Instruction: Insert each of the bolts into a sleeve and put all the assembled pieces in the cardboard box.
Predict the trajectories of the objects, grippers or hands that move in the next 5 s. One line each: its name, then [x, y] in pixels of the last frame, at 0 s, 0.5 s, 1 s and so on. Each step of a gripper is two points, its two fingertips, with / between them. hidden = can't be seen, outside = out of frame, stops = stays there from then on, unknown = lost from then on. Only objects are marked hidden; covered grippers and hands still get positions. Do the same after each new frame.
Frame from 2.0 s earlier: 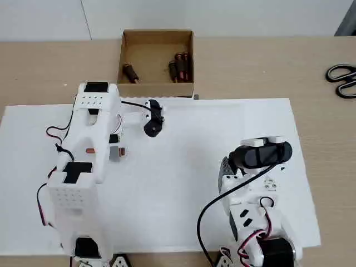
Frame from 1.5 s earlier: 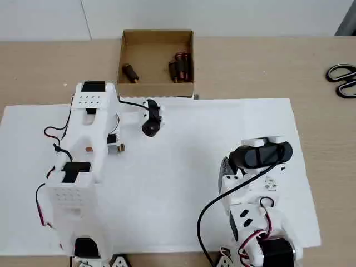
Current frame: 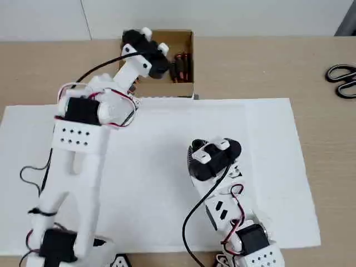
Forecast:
copper bolt: [123, 87] hidden [134, 126] [145, 141] [148, 145] [151, 149] [155, 154] [161, 159] [165, 166] [169, 171] [167, 169]
black sleeve: [200, 149] [200, 149] [185, 156] [177, 161] [175, 164] [173, 167] [171, 170] [170, 169] [169, 169] stops
left gripper: [127, 84]/[130, 91] [126, 104]/[133, 107] [121, 117]/[133, 114] [130, 132]/[142, 128] [134, 136]/[146, 132] [138, 140]/[150, 136] [142, 143]/[154, 140] [149, 149]/[161, 147] [155, 155]/[167, 155] [159, 159]/[170, 162] [157, 160]/[166, 163]
right gripper: [190, 147]/[203, 142] [190, 147]/[203, 142] [175, 155]/[187, 148] [167, 160]/[180, 152] [165, 163]/[177, 156] [163, 166]/[175, 159] [162, 169]/[172, 161] [161, 167]/[171, 159] [160, 167]/[170, 158] stops

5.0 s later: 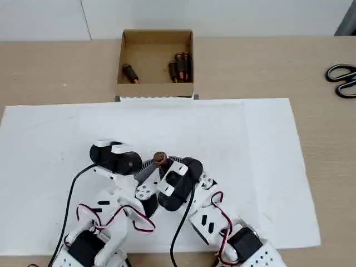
copper bolt: [167, 169] [166, 168] [165, 168] [165, 168] [169, 169] [169, 169] [170, 169] [170, 169] [177, 163] [194, 151] [198, 128]
black sleeve: [167, 167] [166, 166] [165, 166] [165, 166] [168, 166] [168, 166] [169, 166] [169, 166] [176, 160] [193, 148] [197, 124]
left gripper: [157, 160]/[166, 163] [155, 159]/[164, 164] [154, 157]/[163, 163] [154, 156]/[164, 163] [157, 155]/[169, 160] [154, 151]/[167, 156] [151, 147]/[164, 152] [147, 143]/[158, 146] [111, 135]/[115, 136] [89, 140]/[93, 141] [101, 149]/[106, 149]
right gripper: [159, 166]/[169, 157] [159, 166]/[169, 156] [159, 166]/[168, 157] [158, 166]/[168, 157] [158, 163]/[168, 153] [158, 162]/[168, 153] [157, 162]/[168, 152] [157, 161]/[167, 151] [166, 155]/[177, 146] [183, 144]/[195, 135] [186, 122]/[199, 115]

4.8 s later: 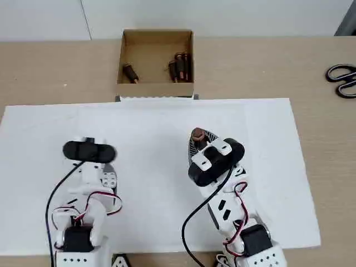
copper bolt: [202, 145] [192, 102] [175, 64] [168, 61] [168, 64] stops
black sleeve: [201, 142] [191, 98] hidden hidden hidden [166, 61] stops
assembled bolt and sleeve: [173, 71] [173, 71] hidden hidden hidden [161, 76] stops
left gripper: [98, 148]/[102, 149] [107, 150]/[111, 151] stops
right gripper: [190, 139]/[203, 130] [181, 98]/[194, 91] [166, 66]/[178, 60] [163, 65]/[175, 58] [165, 65]/[178, 55] [174, 61]/[190, 52] [194, 62]/[210, 55] [218, 97]/[232, 93] [242, 141]/[255, 139] [237, 156]/[245, 154] [236, 158]/[242, 156]

